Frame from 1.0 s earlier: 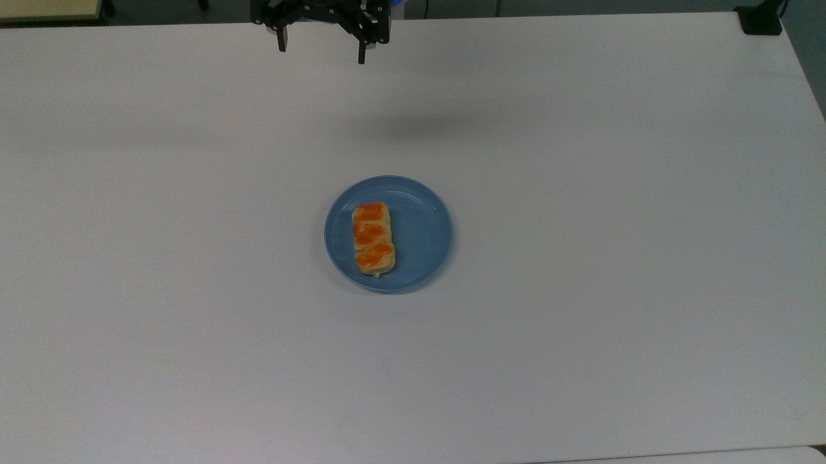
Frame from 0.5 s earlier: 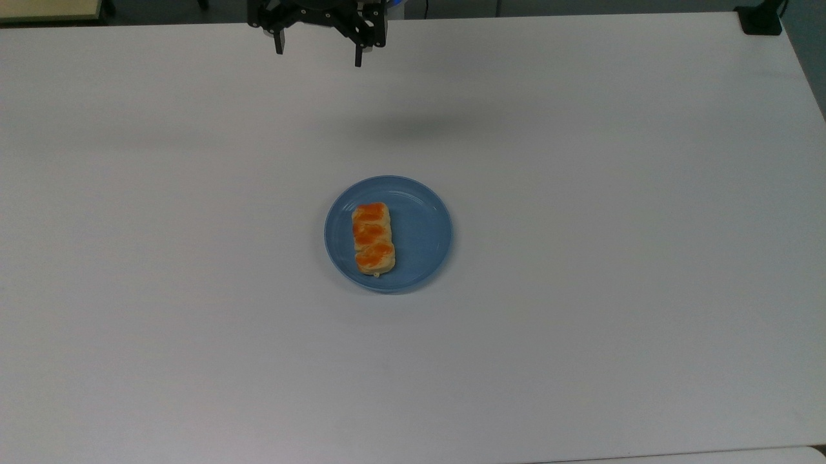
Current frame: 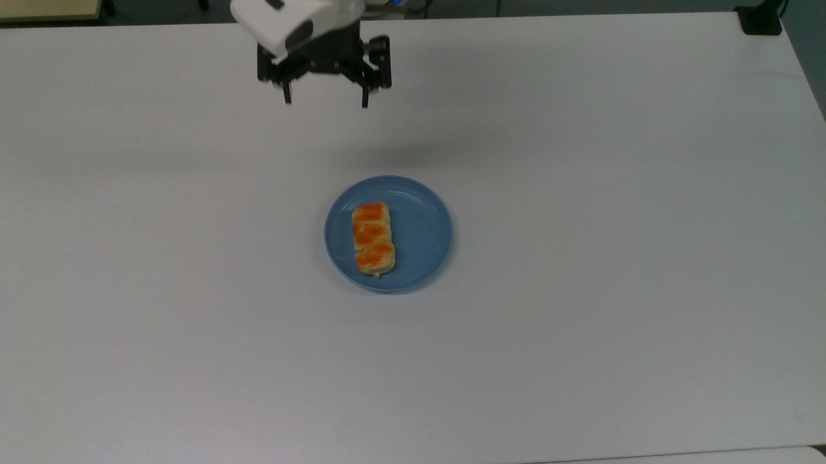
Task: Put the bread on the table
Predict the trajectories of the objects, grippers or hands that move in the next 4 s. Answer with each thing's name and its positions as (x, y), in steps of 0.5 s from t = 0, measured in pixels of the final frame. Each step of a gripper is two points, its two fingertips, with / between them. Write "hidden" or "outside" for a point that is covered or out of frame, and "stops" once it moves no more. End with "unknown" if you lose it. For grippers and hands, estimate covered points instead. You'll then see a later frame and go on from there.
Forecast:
golden bread roll: (373, 238) (373, 238) (373, 238) (374, 239) (377, 220) (382, 151) (385, 121) (380, 121) (376, 120)
gripper: (292, 100)/(361, 103) (317, 201)/(378, 200) (344, 232)/(400, 231) (355, 239)/(393, 239) (360, 235)/(388, 235) (367, 144)/(393, 143) (377, 111)/(402, 109) (341, 120)/(391, 118) (344, 71)/(405, 72)

